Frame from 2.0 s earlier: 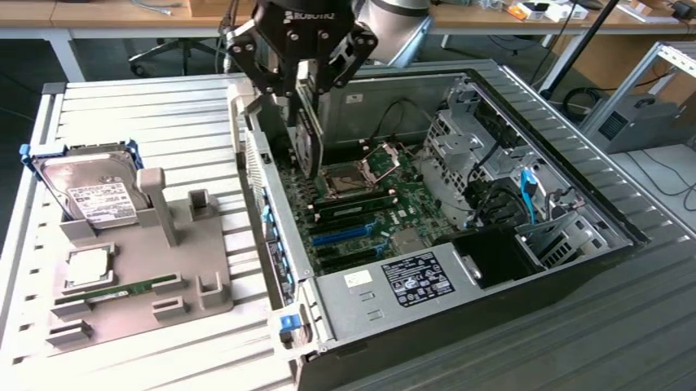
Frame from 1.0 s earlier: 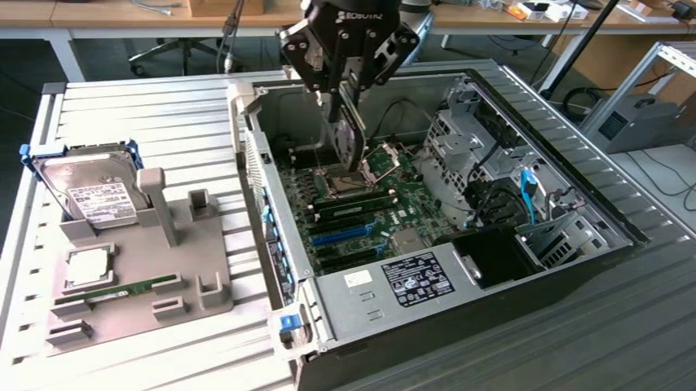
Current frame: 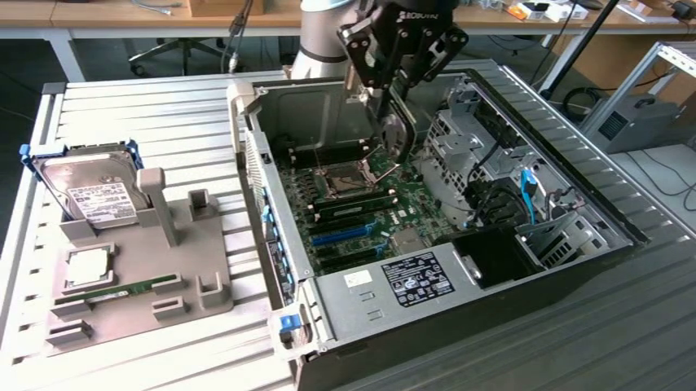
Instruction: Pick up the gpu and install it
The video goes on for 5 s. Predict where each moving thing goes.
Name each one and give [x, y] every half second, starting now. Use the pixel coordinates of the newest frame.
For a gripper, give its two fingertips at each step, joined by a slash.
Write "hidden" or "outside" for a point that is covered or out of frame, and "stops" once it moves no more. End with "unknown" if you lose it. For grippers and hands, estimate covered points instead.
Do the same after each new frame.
graphics card: [388, 113] [414, 108] [437, 104] [453, 101] [466, 98] [475, 96] [474, 100] [470, 107] [465, 115] stops
gripper: [390, 106]/[376, 108] [419, 103]/[406, 105] [440, 101]/[427, 102] [463, 98]/[451, 100] [477, 96]/[465, 98] [485, 95]/[474, 97] [484, 99]/[472, 101] [479, 110]/[468, 111] [476, 116]/[465, 118] stops

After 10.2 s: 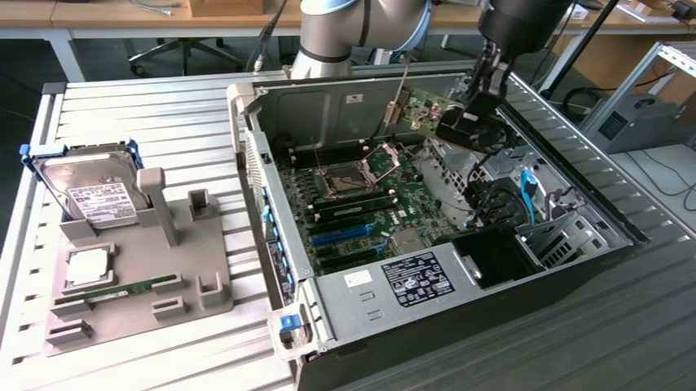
graphics card: [451, 121] [450, 122] [449, 122] [447, 123] [446, 124] [445, 126] [445, 126] [444, 126] [444, 126] [440, 128] [436, 130]
gripper: [465, 116]/[464, 124] [464, 116]/[465, 124] [463, 116]/[465, 125] [463, 116]/[465, 125] [461, 116]/[466, 125] [460, 116]/[466, 125] [460, 116]/[466, 125] [461, 116]/[467, 125] [459, 117]/[465, 126] [454, 118]/[460, 127] [450, 120]/[456, 129]

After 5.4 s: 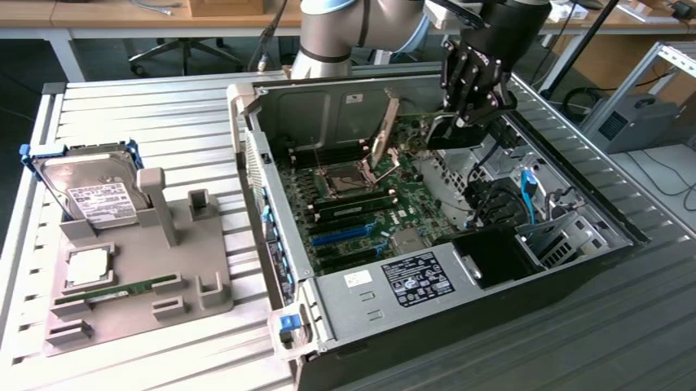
graphics card: [433, 131] [429, 132] [425, 133] [421, 133] [417, 134] [414, 136] [411, 139] [407, 141] [404, 143] [401, 146] [397, 148]
gripper: [448, 121]/[453, 131] [442, 122]/[447, 132] [436, 123]/[441, 132] [433, 123]/[439, 133] [432, 125]/[438, 134] [430, 126]/[436, 135] [425, 128]/[431, 137] [422, 130]/[427, 139] [420, 132]/[425, 141] [417, 135]/[423, 144] [414, 136]/[420, 146]

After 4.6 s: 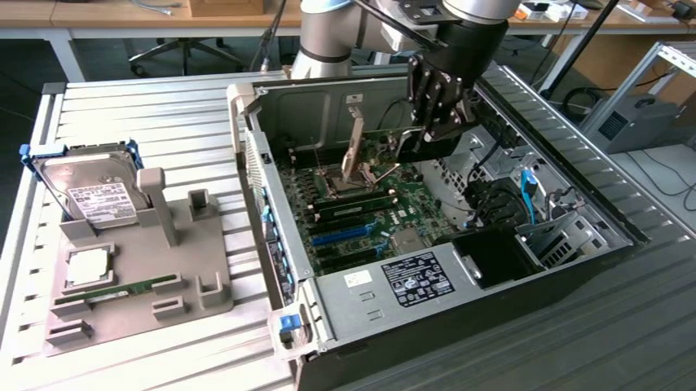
graphics card: [400, 147] [397, 149] [394, 151] [391, 154] [388, 157] [385, 160] [382, 163] [381, 163] [378, 166] [375, 168] [373, 171]
gripper: [417, 135]/[422, 144] [413, 137]/[419, 146] [410, 139]/[416, 149] [407, 143]/[412, 152] [404, 146]/[409, 155] [399, 151]/[404, 160] [398, 152]/[403, 162] [395, 153]/[401, 163] [393, 156]/[398, 165] [389, 159]/[394, 168] [388, 159]/[393, 169]

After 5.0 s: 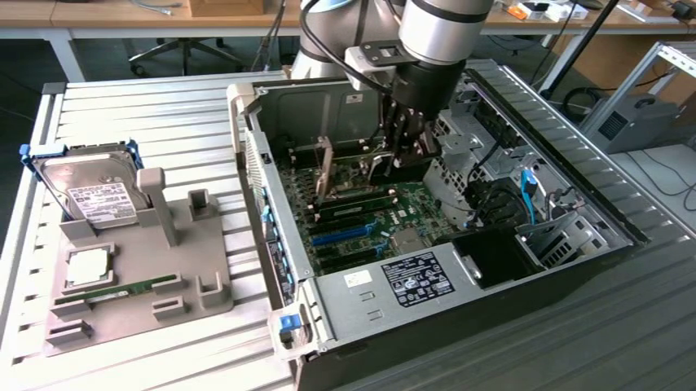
graphics card: [373, 171] [372, 172] [370, 174] [369, 176] [369, 176] [369, 177] [368, 178] [367, 179] stops
gripper: [388, 159]/[393, 169] [387, 161]/[392, 171] [384, 165]/[388, 174] [383, 165]/[388, 174] [384, 166]/[389, 175] [385, 167]/[389, 177] [383, 168]/[388, 178] [383, 170]/[387, 179] stops

